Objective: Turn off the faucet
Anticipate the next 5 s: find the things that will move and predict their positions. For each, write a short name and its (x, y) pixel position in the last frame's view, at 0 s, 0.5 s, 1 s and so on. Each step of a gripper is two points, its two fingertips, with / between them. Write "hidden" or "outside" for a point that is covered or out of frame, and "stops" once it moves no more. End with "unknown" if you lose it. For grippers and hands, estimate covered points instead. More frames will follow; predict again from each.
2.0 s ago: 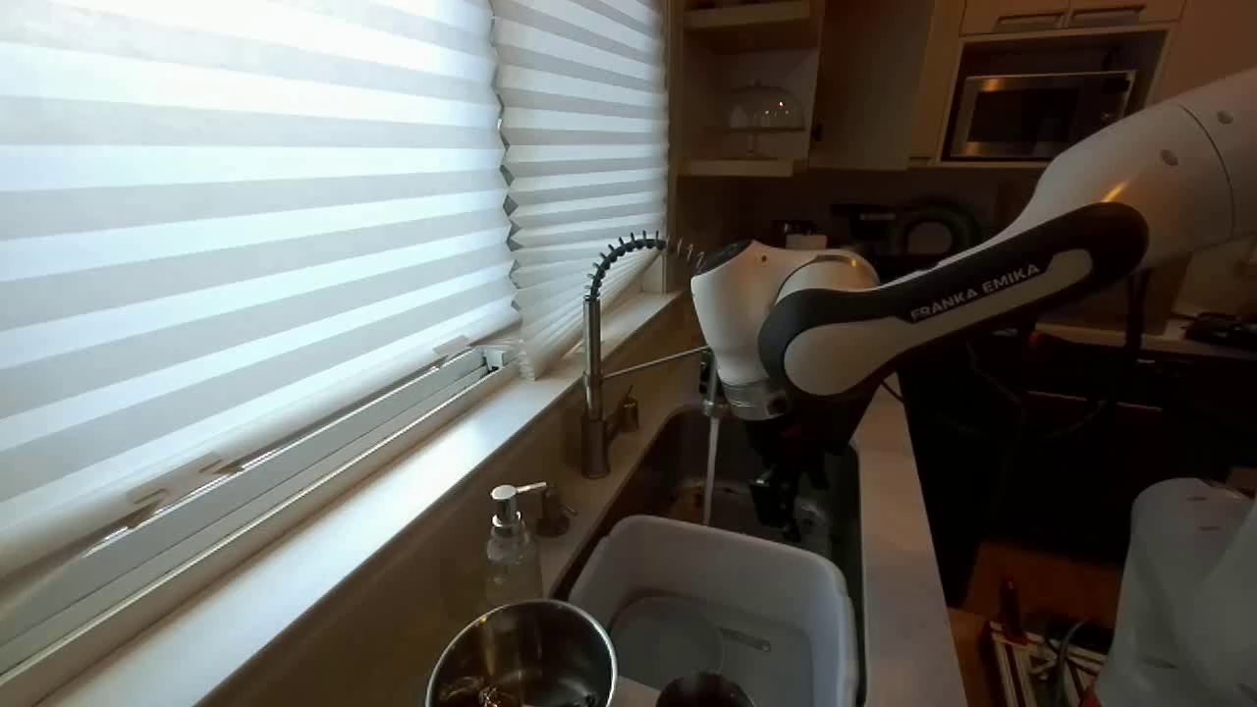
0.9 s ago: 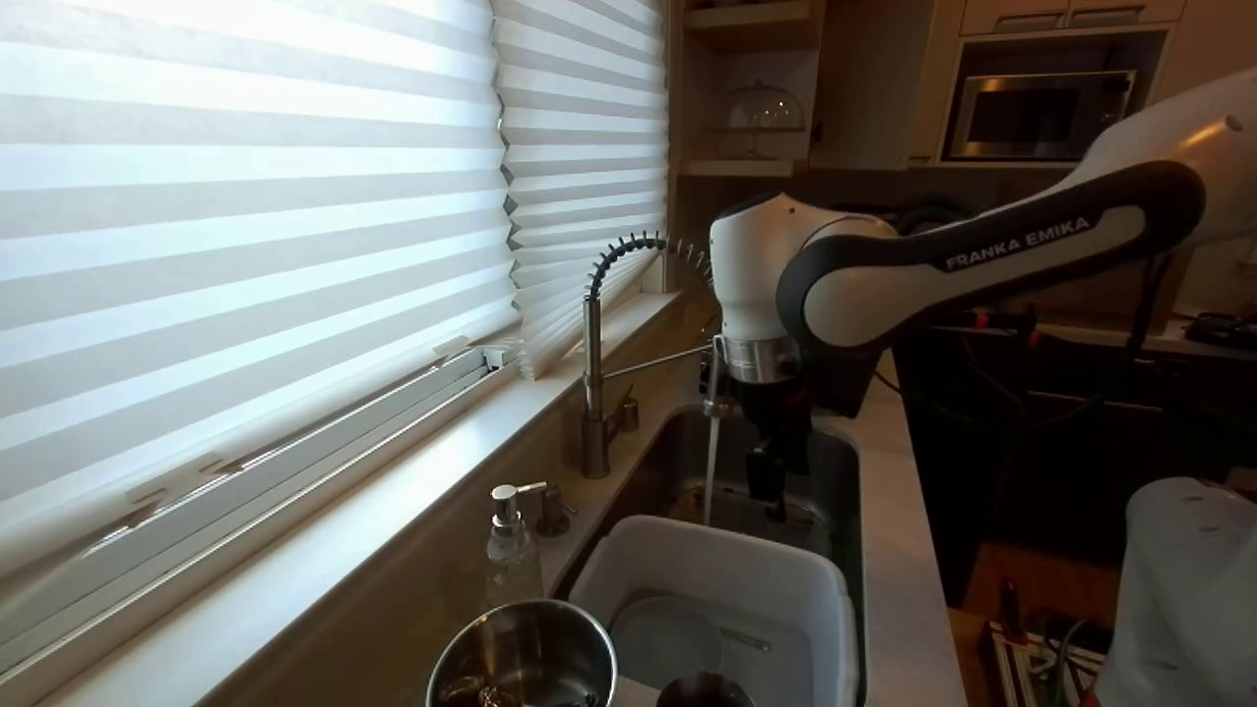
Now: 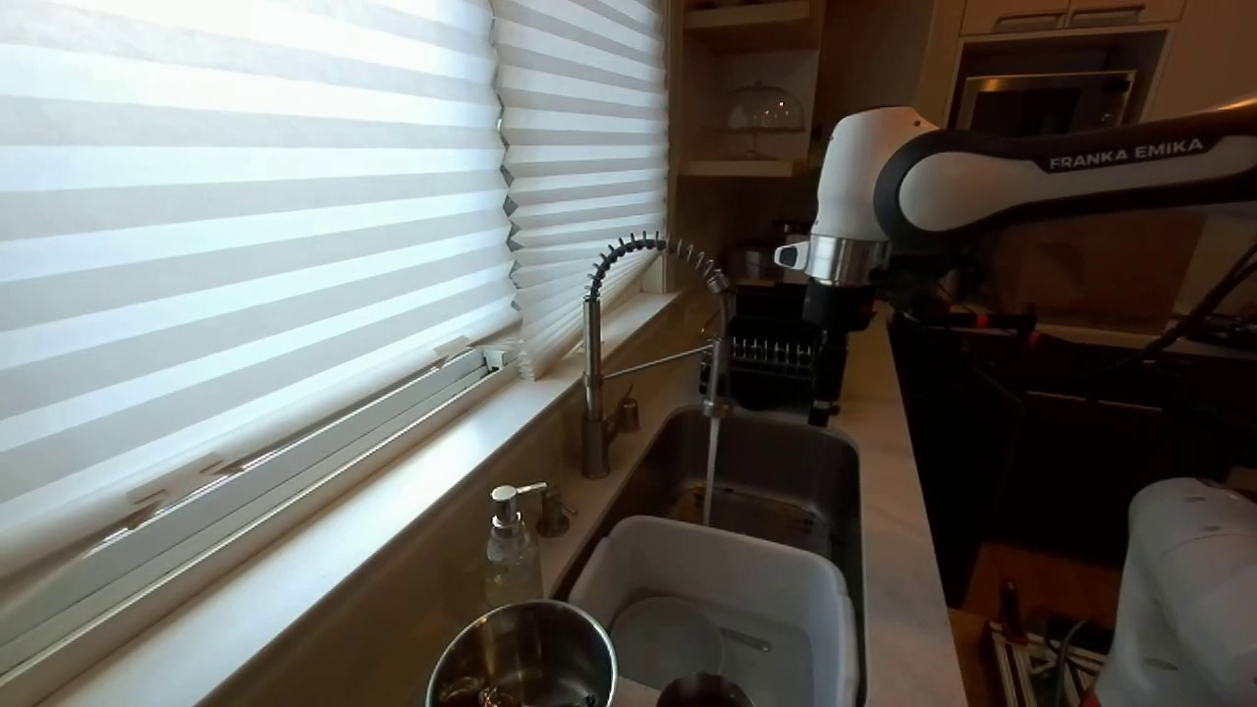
gripper: (816, 397)/(817, 424) (826, 379)/(826, 404) (817, 375)/(824, 401) (805, 346)/(814, 366) (787, 320)/(790, 332) (737, 330)/(731, 338) (695, 347)/(686, 356) (694, 344)/(686, 352) (677, 353)/(673, 353) (657, 371)/(655, 369) (639, 382)/(637, 379)

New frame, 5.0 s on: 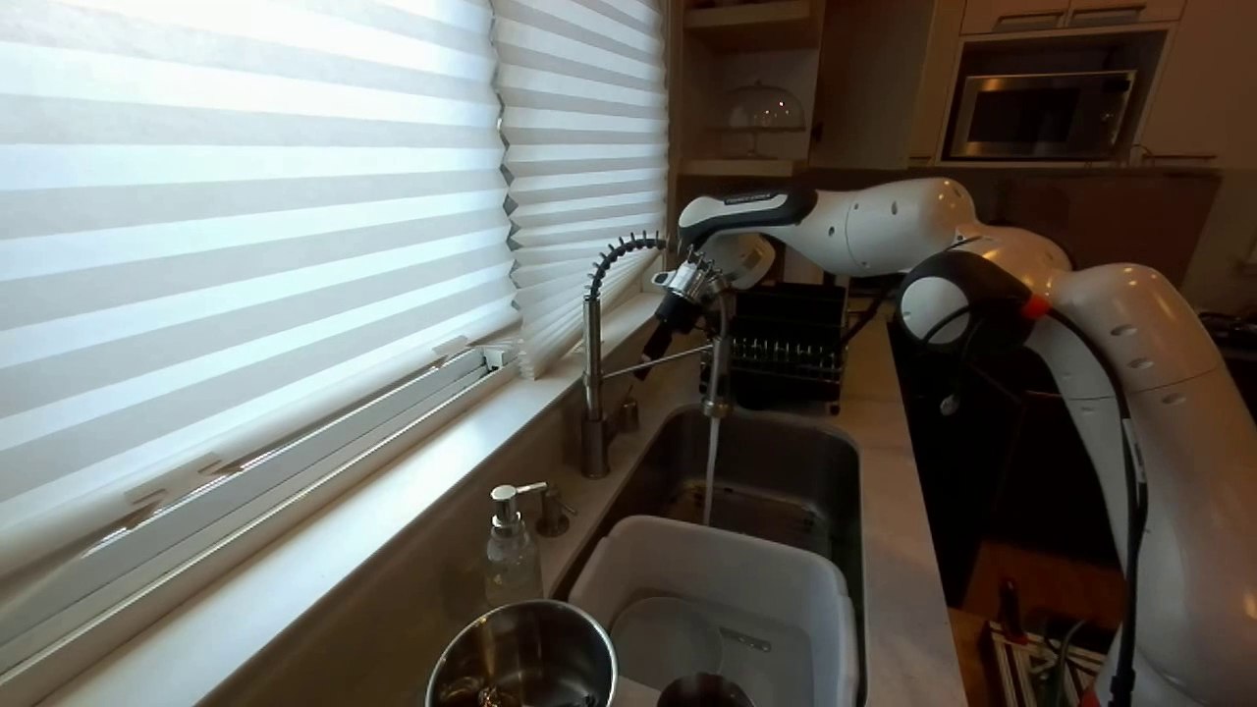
gripper: (639, 382)/(637, 379) (632, 388)/(631, 386) (632, 392)/(632, 387) (630, 392)/(631, 386) (635, 371)/(634, 369) (630, 386)/(628, 386) (627, 396)/(623, 397) (624, 396)/(620, 398) (623, 397)/(619, 398) (626, 395)/(622, 398) (663, 371)/(660, 377)

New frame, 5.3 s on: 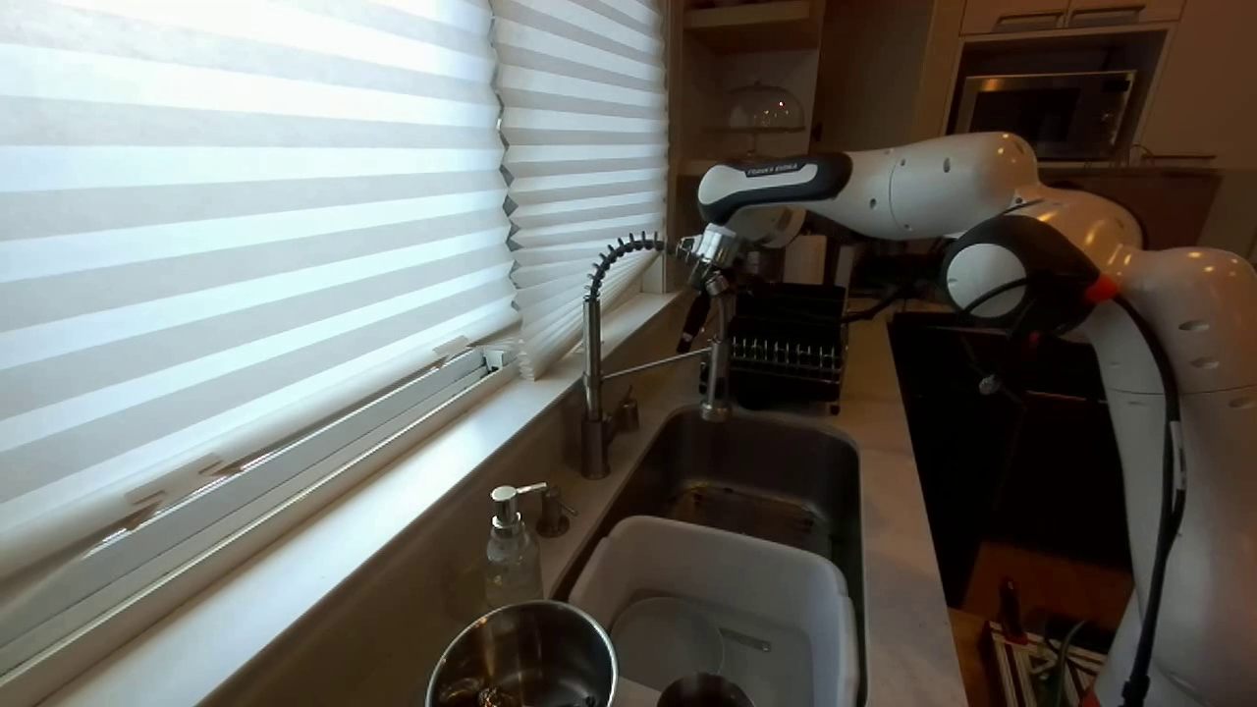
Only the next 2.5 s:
gripper: (684, 349)/(682, 355) (721, 316)/(722, 323) (749, 301)/(751, 309) (768, 305)/(770, 310) (779, 311)/(783, 315) (780, 311)/(784, 315)

